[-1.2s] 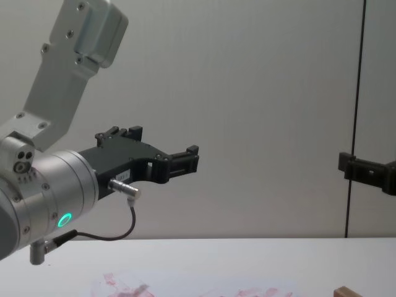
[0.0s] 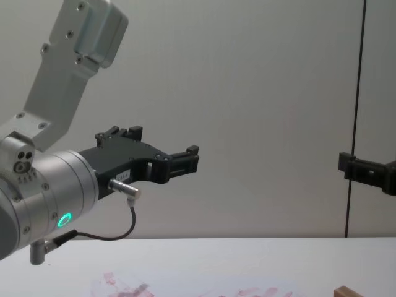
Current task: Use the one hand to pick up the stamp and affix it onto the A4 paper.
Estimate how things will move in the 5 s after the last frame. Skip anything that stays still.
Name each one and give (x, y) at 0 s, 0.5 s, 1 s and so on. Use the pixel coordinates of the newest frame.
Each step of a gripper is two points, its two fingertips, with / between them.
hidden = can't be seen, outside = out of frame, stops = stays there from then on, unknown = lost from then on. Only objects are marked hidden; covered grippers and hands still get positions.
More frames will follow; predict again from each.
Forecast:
wooden stamp: (348, 294) (348, 294) (348, 294) (348, 294) hidden hidden (348, 294) (348, 294) (339, 286) (298, 252) (261, 274)
right gripper: (342, 161)/(395, 147) (349, 168)/(395, 154) (356, 189)/(395, 173) (350, 228)/(395, 211) (331, 271)/(383, 251) (325, 288)/(376, 273) (326, 296)/(372, 289) (337, 296)/(363, 296) (334, 289)/(353, 288) (291, 251)/(310, 246) (254, 277)/(273, 269)

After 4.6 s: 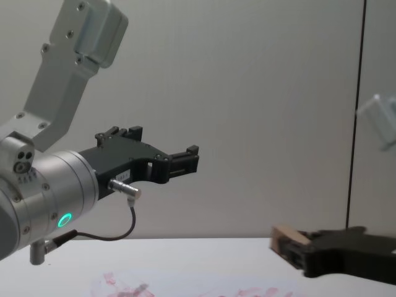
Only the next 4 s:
wooden stamp: (290, 246) (253, 281) (246, 285) (246, 281) (269, 267) (322, 259) (351, 279) (351, 290) (346, 294)
right gripper: (282, 244)/(302, 237) (247, 285)/(266, 277) (239, 289)/(259, 281) (239, 284)/(259, 276) (261, 267)/(282, 260) (315, 257)/(334, 250) (344, 281)/(363, 273) (342, 293)/(363, 287) (336, 296)/(360, 293)

